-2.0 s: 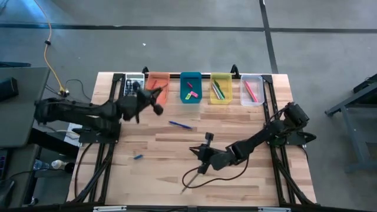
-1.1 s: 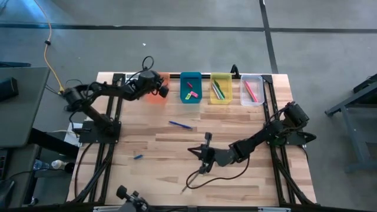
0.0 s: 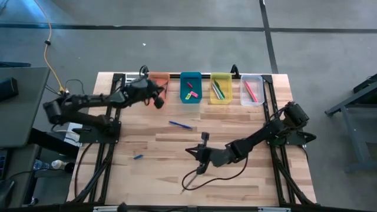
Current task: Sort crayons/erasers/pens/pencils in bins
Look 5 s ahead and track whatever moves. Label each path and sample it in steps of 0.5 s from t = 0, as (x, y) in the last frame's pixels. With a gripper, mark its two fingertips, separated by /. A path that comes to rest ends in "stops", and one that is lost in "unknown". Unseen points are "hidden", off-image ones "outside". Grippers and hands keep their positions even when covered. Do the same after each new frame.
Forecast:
brown pencil: (190, 183) (190, 183) (190, 183) (191, 179) (192, 172) (198, 157) (210, 131) (244, 107) hidden hidden hidden
robot's left gripper: (164, 88)/(164, 89) (164, 113)/(164, 113) (163, 122)/(163, 122) stops
robot's right gripper: (186, 149)/(186, 149) (190, 159)/(190, 159) (198, 171)/(197, 167) (201, 172)/(200, 169) (201, 169)/(201, 169) (210, 158)/(210, 157) (223, 134)/(223, 134) (249, 115)/(249, 115) (257, 100)/(257, 100) (257, 96)/(257, 96) (256, 97)/(257, 97)

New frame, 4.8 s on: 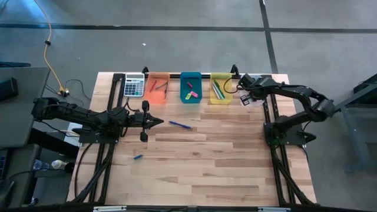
blue eraser: (138, 157) (138, 157) (138, 157) (138, 157) hidden hidden hidden hidden hidden (183, 118) hidden
robot's left gripper: (164, 122)/(164, 122) (164, 122)/(164, 122) (164, 125)/(164, 125) (164, 132)/(164, 132) (150, 145)/(150, 145) (141, 151)/(142, 155) (138, 153)/(139, 158) (139, 156)/(139, 158) (156, 151)/(157, 151) (181, 119)/(181, 120) (190, 95)/(190, 95)
robot's right gripper: (257, 96)/(257, 96) (256, 99)/(259, 97) (240, 92)/(241, 91) (217, 105)/(217, 105) (216, 119)/(216, 119) (216, 123)/(216, 123) (217, 123)/(217, 123) (216, 123)/(216, 123) (217, 121)/(217, 121) (217, 120)/(217, 120) (212, 122)/(212, 122)

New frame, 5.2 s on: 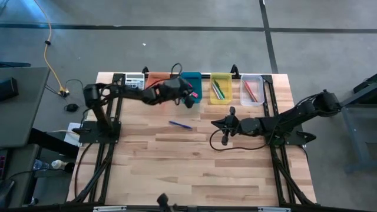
robot's left gripper: (194, 89)/(194, 89) (195, 84)/(195, 84) (194, 85)/(195, 87) (191, 79)/(192, 81) (191, 89)/(192, 89) (179, 102)/(179, 102) (164, 110)/(164, 110) (159, 109)/(159, 109) stops
robot's right gripper: (211, 122)/(211, 122) (211, 122)/(211, 122) (211, 122)/(211, 122) (211, 122)/(211, 122) (211, 123)/(211, 123) (210, 124)/(210, 124) (197, 124)/(197, 124) (188, 128)/(189, 124) (187, 128)/(189, 123) (188, 127)/(189, 123) (190, 127)/(190, 126)

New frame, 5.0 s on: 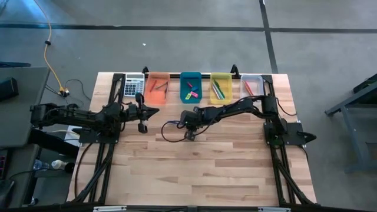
blue pen: (181, 124) (185, 119) (200, 101) hidden hidden hidden hidden (222, 90) stops
robot's right gripper: (190, 127)/(190, 126) (192, 125)/(192, 123) (201, 107)/(202, 106) (218, 86)/(219, 85) (226, 90)/(227, 89) (225, 90)/(226, 89) (227, 93)/(230, 90) (224, 88)/(226, 85) (207, 84)/(207, 84) (206, 102)/(206, 102) (224, 109)/(224, 109)

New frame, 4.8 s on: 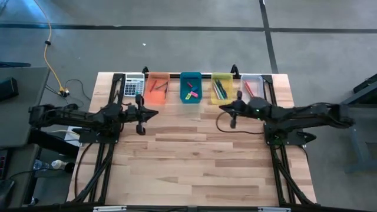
robot's left gripper: (159, 112)/(159, 112) (156, 113)/(156, 113) (150, 100)/(150, 100) (144, 100)/(144, 100) (145, 103)/(145, 103) (142, 93)/(142, 93) stops
robot's right gripper: (218, 107)/(218, 107) (230, 110)/(230, 110) (236, 103)/(236, 103) (241, 99)/(241, 99) stops

